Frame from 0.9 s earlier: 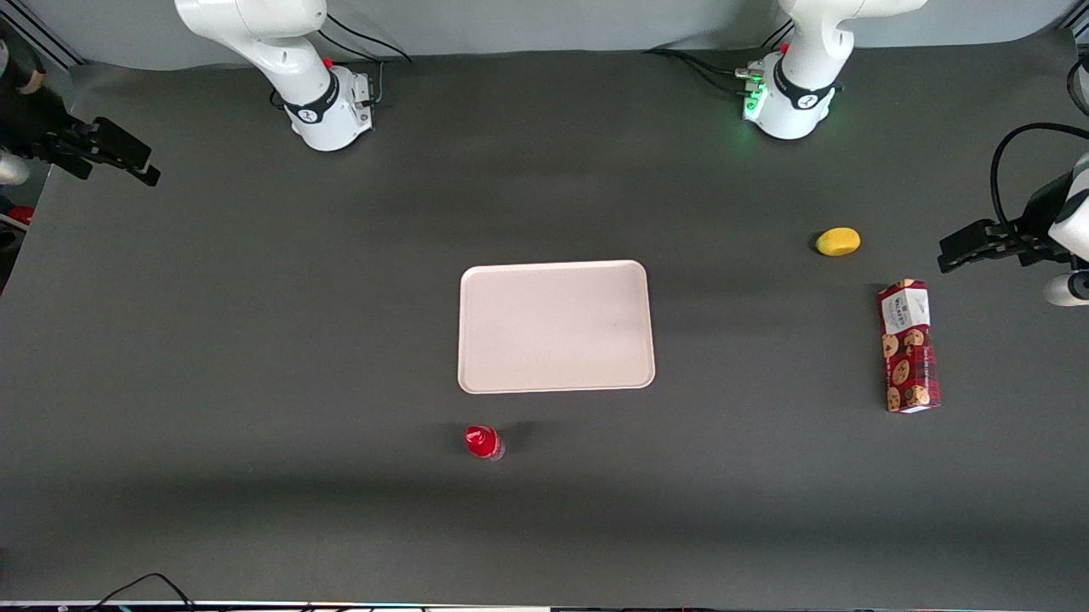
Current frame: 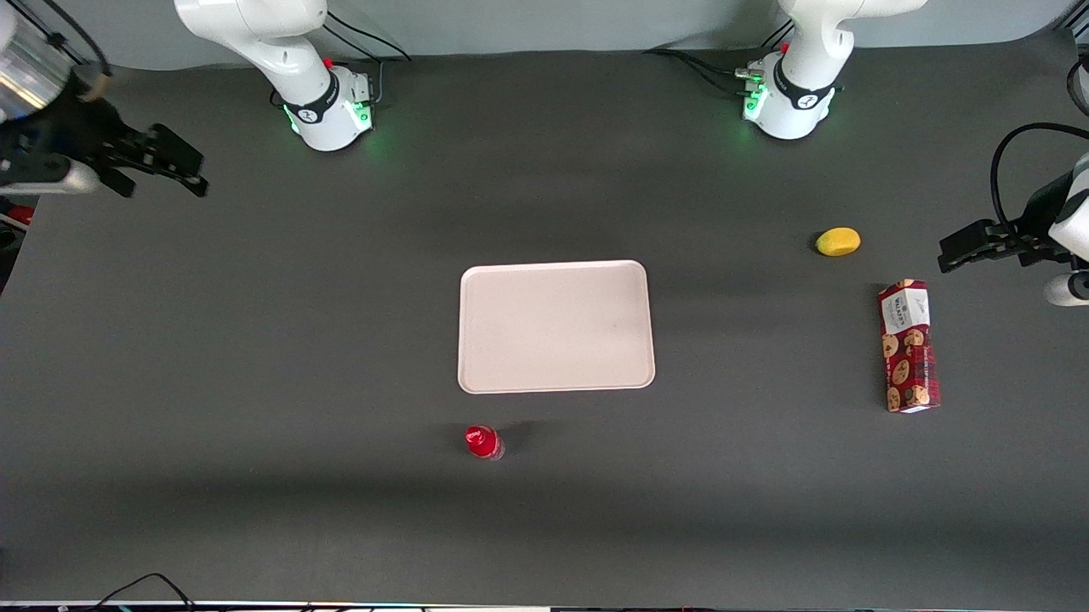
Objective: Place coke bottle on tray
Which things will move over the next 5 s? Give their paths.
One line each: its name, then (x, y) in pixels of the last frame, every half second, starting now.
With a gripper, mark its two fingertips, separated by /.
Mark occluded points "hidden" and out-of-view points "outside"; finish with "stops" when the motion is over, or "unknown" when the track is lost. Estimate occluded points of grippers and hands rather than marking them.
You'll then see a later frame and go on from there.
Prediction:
red coke bottle: (485, 444) (485, 444) (485, 444) (485, 444) (485, 444) (489, 442) (481, 418) (460, 341) (439, 265) (461, 278) (477, 295)
gripper: (140, 194)/(206, 194) (295, 331)/(354, 333) (402, 403)/(455, 415) (435, 433)/(483, 446) (451, 437)/(492, 448) (462, 444)/(479, 449) (455, 429)/(472, 434) (427, 374)/(446, 378) (409, 249)/(433, 252) (460, 210)/(482, 212) (457, 284)/(475, 287)

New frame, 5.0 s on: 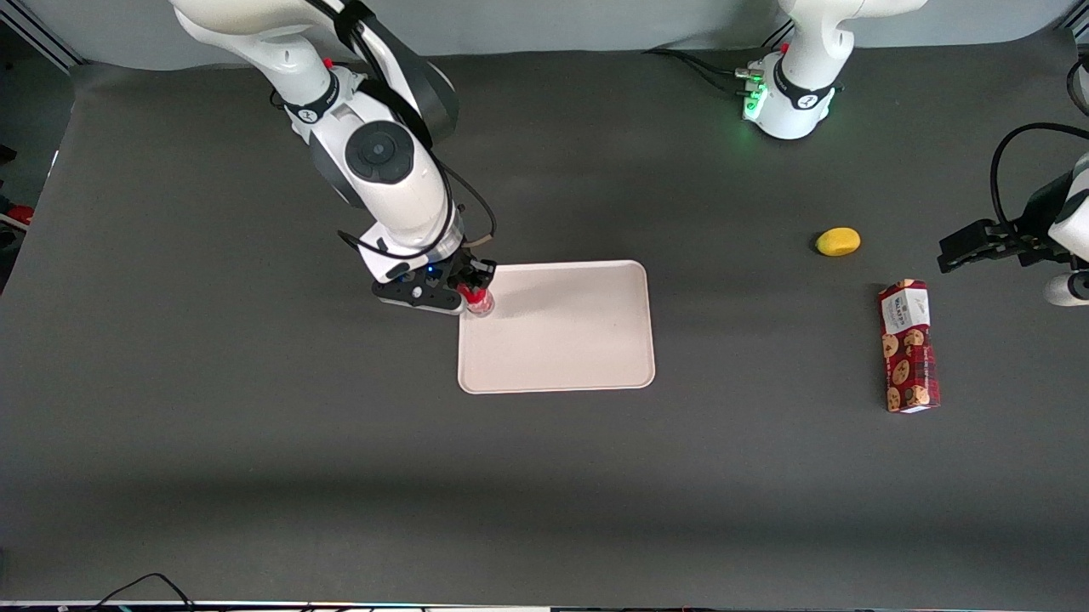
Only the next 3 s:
gripper: (458, 286)/(475, 289) (464, 299)/(481, 301) (458, 302)/(485, 306) (409, 281)/(463, 293) (249, 210)/(319, 221) (80, 187)/(150, 194) (98, 188)/(164, 193)

